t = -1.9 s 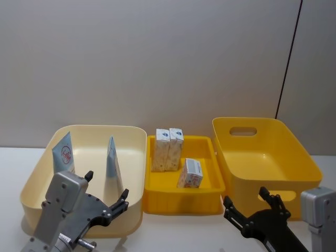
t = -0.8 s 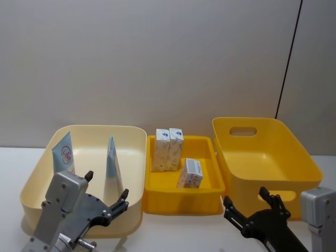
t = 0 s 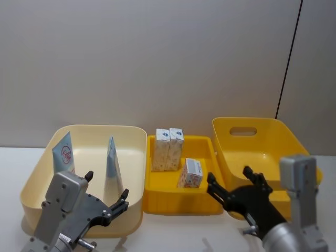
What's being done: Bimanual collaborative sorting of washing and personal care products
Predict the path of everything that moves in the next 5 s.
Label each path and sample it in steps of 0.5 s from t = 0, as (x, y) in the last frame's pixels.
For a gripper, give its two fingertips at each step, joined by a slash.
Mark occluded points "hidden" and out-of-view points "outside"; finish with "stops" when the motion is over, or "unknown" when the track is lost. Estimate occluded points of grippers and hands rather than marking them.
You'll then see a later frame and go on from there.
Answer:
small white printed box: (190, 175) (190, 175) (190, 175) (190, 175) (190, 175) (189, 175) (186, 175) (184, 174) (183, 169) (185, 149) (208, 115)
robot's right gripper: (210, 175)/(245, 167) (197, 168)/(231, 163) (179, 175)/(212, 171) (172, 171)/(205, 166) (172, 169)/(205, 165) (170, 171)/(202, 169) (174, 172)/(194, 171) (177, 172)/(190, 171) (177, 165)/(190, 165) (179, 141)/(192, 140) (203, 103)/(218, 102)

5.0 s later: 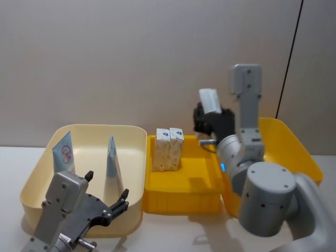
small white printed box: (208, 115) (241, 118) (264, 129) (246, 176) stops
robot's left gripper: (91, 172)/(125, 190) (91, 172)/(125, 190) (91, 172)/(125, 190) (91, 172)/(125, 190) (92, 166)/(126, 184) (94, 156)/(127, 173) (93, 151)/(125, 166) (98, 151)/(129, 166) (105, 153)/(127, 164) (112, 157)/(120, 161) (112, 157)/(120, 161)
robot's right gripper: (203, 103)/(218, 102) (247, 93)/(263, 92) (261, 115)/(276, 115) (254, 131)/(284, 130) (252, 136)/(286, 135) stops

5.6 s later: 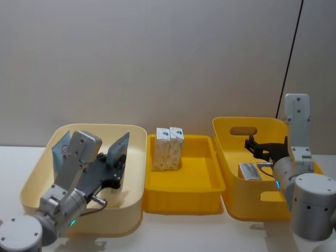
blue and white tube: (116, 166) (128, 136) (140, 118) (149, 105) (158, 97) (168, 95) (170, 97) (167, 100) (164, 104) stops
robot's left gripper: (115, 151)/(122, 155) (128, 121)/(135, 126) (141, 98)/(148, 102) (148, 85)/(155, 90) (159, 77)/(167, 82) (169, 75)/(176, 80) (170, 77)/(178, 82) (170, 79)/(177, 84) (167, 81)/(175, 86) stops
robot's right gripper: (252, 138)/(286, 137) (252, 138)/(286, 137) (247, 133)/(281, 131) (227, 127)/(260, 120) (205, 130)/(237, 118) (187, 136)/(217, 122) (161, 139)/(188, 120) (144, 133)/(171, 111) (140, 126)/(167, 105) (140, 123)/(163, 105) (140, 122)/(161, 105)

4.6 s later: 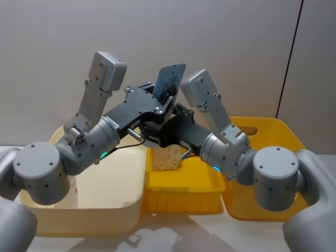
blue and white tube: (163, 105) (163, 105) (162, 105) (162, 105) (162, 105) (172, 102) (188, 96) (204, 90) (238, 82) (266, 85) (269, 108)
robot's left gripper: (166, 81)/(173, 86) (166, 81)/(173, 86) (166, 81)/(173, 86) (166, 81)/(173, 86) (166, 81)/(173, 86) (165, 79)/(176, 87) (158, 75)/(183, 91) (155, 73)/(185, 94) stops
robot's right gripper: (140, 123)/(163, 105) (141, 122)/(161, 106) (141, 120)/(160, 106) (142, 120)/(159, 107) (143, 119)/(158, 107) (143, 119)/(158, 107) (150, 117)/(166, 104) (182, 106)/(198, 93) (225, 94)/(242, 82) (259, 97)/(277, 86) (258, 115)/(277, 104)

